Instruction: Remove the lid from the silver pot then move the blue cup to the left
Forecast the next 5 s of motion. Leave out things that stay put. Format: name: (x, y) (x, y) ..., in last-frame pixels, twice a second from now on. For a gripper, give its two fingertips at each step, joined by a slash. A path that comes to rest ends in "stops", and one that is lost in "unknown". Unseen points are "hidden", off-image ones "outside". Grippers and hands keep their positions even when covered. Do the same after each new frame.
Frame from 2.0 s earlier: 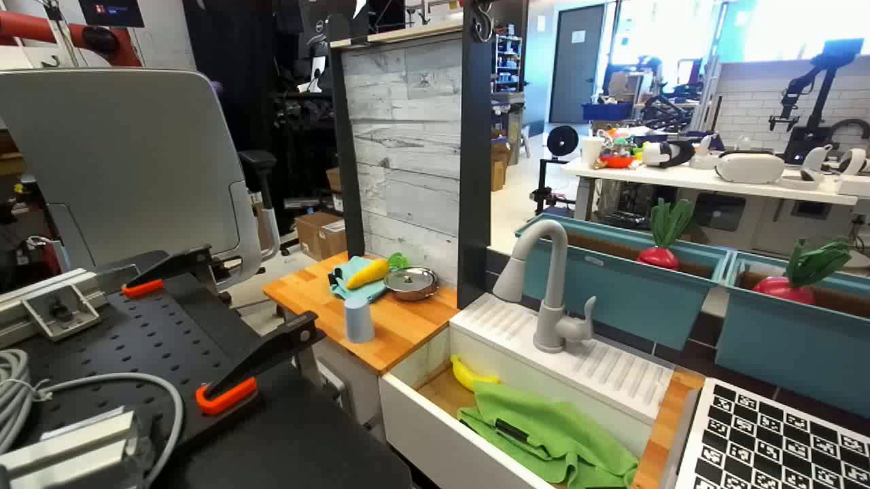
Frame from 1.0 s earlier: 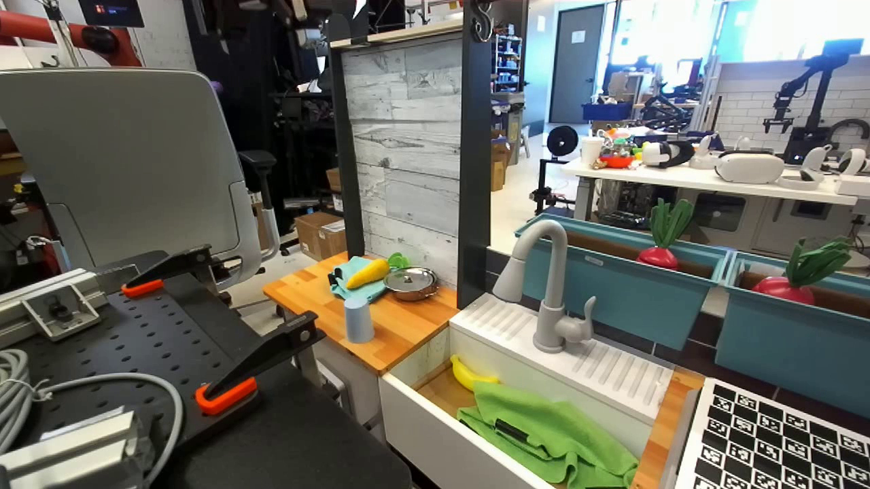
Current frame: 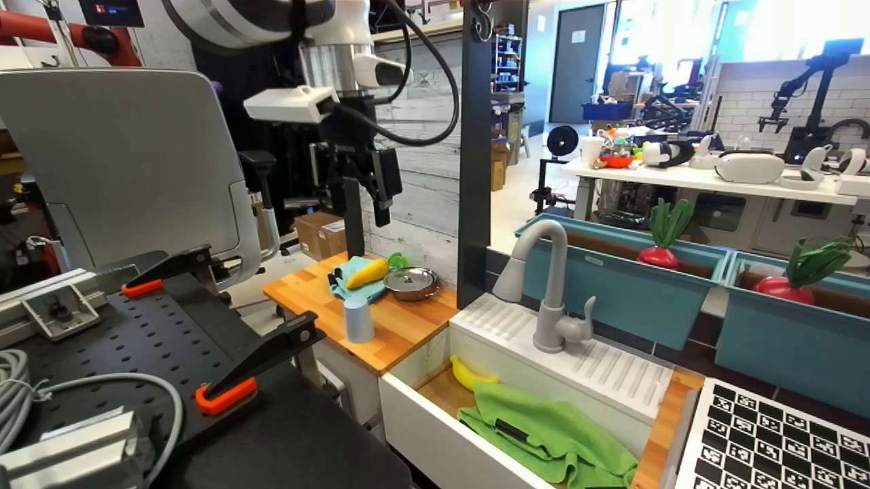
gripper: (382, 224)/(342, 214) (403, 256)/(370, 244) (413, 276)/(383, 263) (414, 280)/(384, 267) (409, 288)/(388, 279) (401, 286)/(395, 283) (418, 283)/(399, 273) (427, 279)/(400, 266) (423, 281)/(408, 274) (419, 279)/(414, 276) (416, 277)/(409, 274)

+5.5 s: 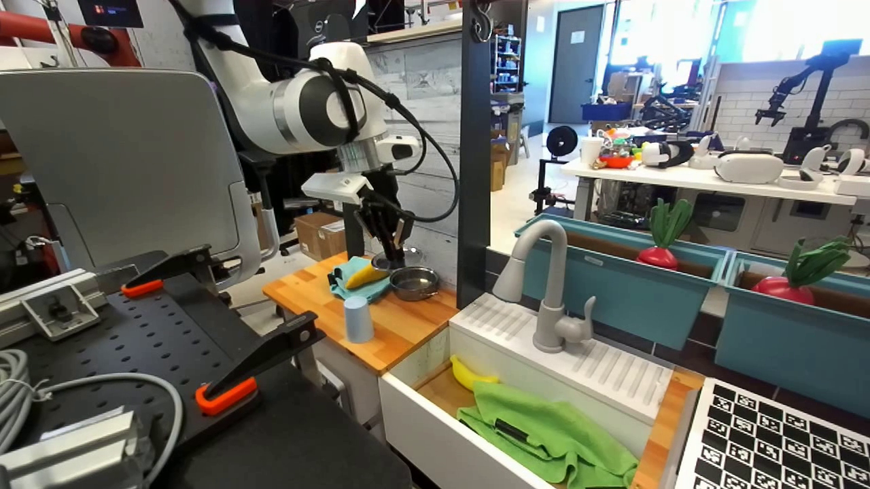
silver pot lid: (396, 258) (356, 250) (330, 251) (338, 254) (347, 258) (357, 265) stops
gripper: (400, 258)/(393, 257) (360, 249)/(352, 249) (333, 249)/(326, 250) (339, 255)/(332, 255) (353, 256)/(346, 256) (363, 263)/(357, 263) (368, 264)/(347, 265) (373, 261)/(342, 263) (370, 256)/(337, 259) (381, 253)/(343, 258) (387, 279)/(344, 281)

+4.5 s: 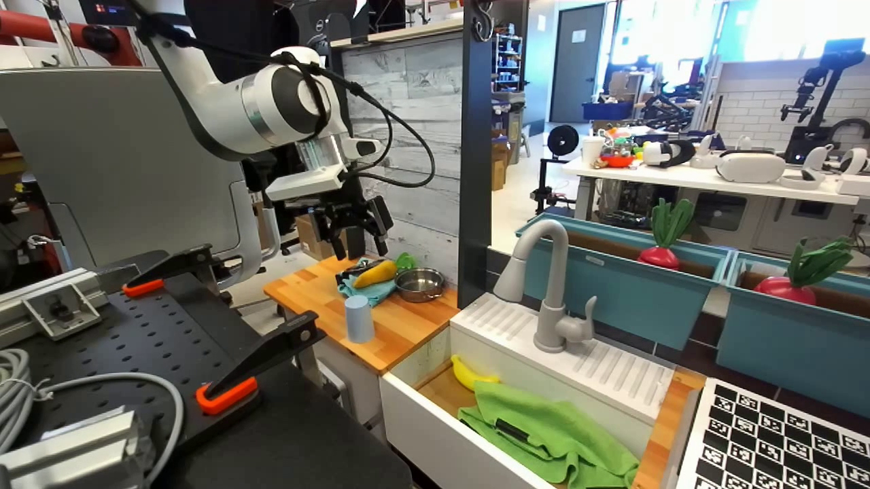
blue cup: (357, 319) (357, 319) (357, 319) (357, 319) (359, 311) (350, 289) (333, 270) (319, 261) (317, 266) (321, 277) (322, 279)
gripper: (382, 254)/(344, 258) (387, 281)/(344, 282) (383, 303)/(337, 303) (372, 313)/(342, 313) (370, 312)/(347, 312) (363, 280)/(341, 283) (341, 258)/(320, 261) (327, 250)/(306, 254) (328, 260)/(307, 264) (332, 271)/(311, 275) (340, 266)/(305, 272)

